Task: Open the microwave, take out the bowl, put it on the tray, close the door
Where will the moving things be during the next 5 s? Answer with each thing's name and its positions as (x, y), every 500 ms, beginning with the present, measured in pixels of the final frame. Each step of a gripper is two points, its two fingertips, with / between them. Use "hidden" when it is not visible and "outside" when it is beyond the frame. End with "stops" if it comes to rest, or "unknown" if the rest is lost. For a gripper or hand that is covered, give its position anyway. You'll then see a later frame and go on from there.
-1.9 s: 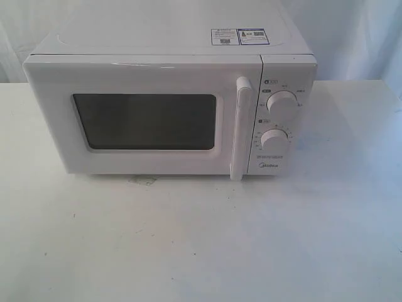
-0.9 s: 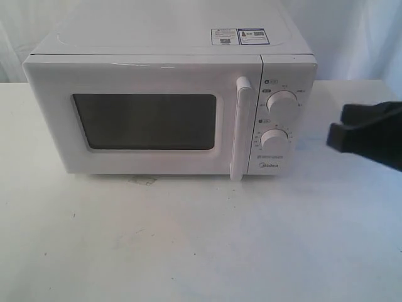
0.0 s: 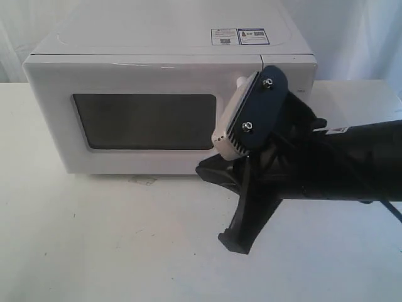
right gripper: (197, 171)/(200, 165) (212, 143)/(212, 137) (229, 128)/(232, 118) (239, 124)/(249, 105) (234, 130)/(254, 104) (224, 128)/(249, 106) (222, 127)/(247, 104) (223, 126)/(248, 104) (224, 121)/(248, 102) (224, 118)/(247, 100) (222, 112)/(245, 97)

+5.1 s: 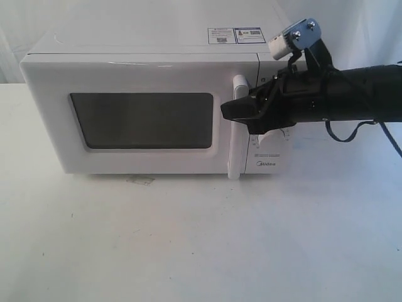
white microwave door: (141, 115) (141, 115) (141, 115) (141, 115) (140, 120) (139, 130) (136, 143) (132, 150) (118, 157) (48, 194) (35, 201)
right gripper: (222, 110)/(245, 96) (228, 104)/(244, 96) (215, 103)/(237, 93) (220, 102)/(238, 93) (220, 114)/(239, 104) (216, 141)/(233, 127) (227, 153)/(241, 134) (252, 126)/(264, 109) (230, 141)/(235, 132) (187, 164)/(199, 154) (175, 153)/(190, 143)

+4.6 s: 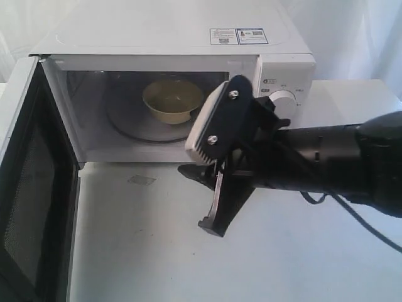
cream bowl: (173, 101) (173, 101) (173, 101) (173, 101) (175, 100) (178, 97) (177, 100) (163, 127) (209, 167) (286, 213) (326, 235)
right gripper: (178, 169)/(192, 159) (174, 149)/(190, 140) (170, 129)/(189, 121) (166, 108)/(187, 102) (168, 105)/(188, 99) (173, 103)/(186, 99) (176, 108)/(182, 105) (168, 133)/(174, 130) (209, 174)/(216, 170) (277, 222)/(284, 219) (314, 246)/(321, 243)

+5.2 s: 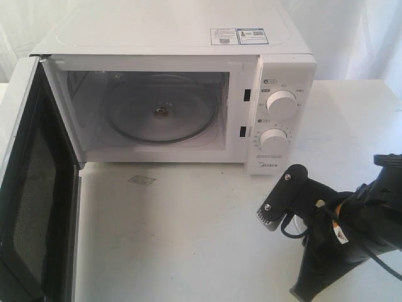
white microwave door: (35, 201) (35, 201) (35, 201) (35, 201) (35, 201) (35, 201) (35, 201) (57, 197) (97, 182) (140, 136) (143, 120)
left gripper: outside outside outside outside outside outside outside outside (53, 154)/(53, 148) (87, 113)/(87, 107) (94, 122)/(94, 116)
right gripper: (325, 244)/(332, 242) (319, 249)/(338, 239) (281, 210)/(304, 197) (234, 198)/(251, 186) (199, 229)/(204, 221) (199, 239)/(204, 232) (198, 238)/(203, 231) (199, 238)/(203, 231) (196, 241)/(201, 233) (178, 248)/(184, 238) (195, 131)/(200, 128)

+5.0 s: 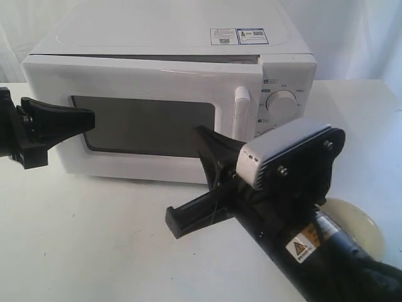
left gripper: (94, 122)/(94, 116) (94, 126)/(94, 120) (99, 129)/(99, 123) stops
right gripper: (195, 131)/(200, 128) (170, 120)/(176, 118) (189, 88)/(196, 86) (184, 84)/(191, 82) (180, 80)/(187, 78) (187, 94)/(194, 91) (186, 102)/(193, 99) (182, 118)/(189, 115) (184, 129)/(190, 124) (286, 161)/(292, 152) outside

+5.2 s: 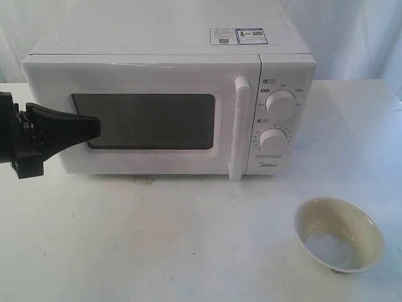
left gripper: (99, 129)/(99, 123) (99, 129)/(99, 123) (99, 129)/(99, 123) (99, 129)/(99, 123) (99, 129)/(99, 123) (99, 129)/(99, 123) (99, 129)/(99, 123) (98, 130)/(98, 123) (40, 151)/(38, 143) outside outside

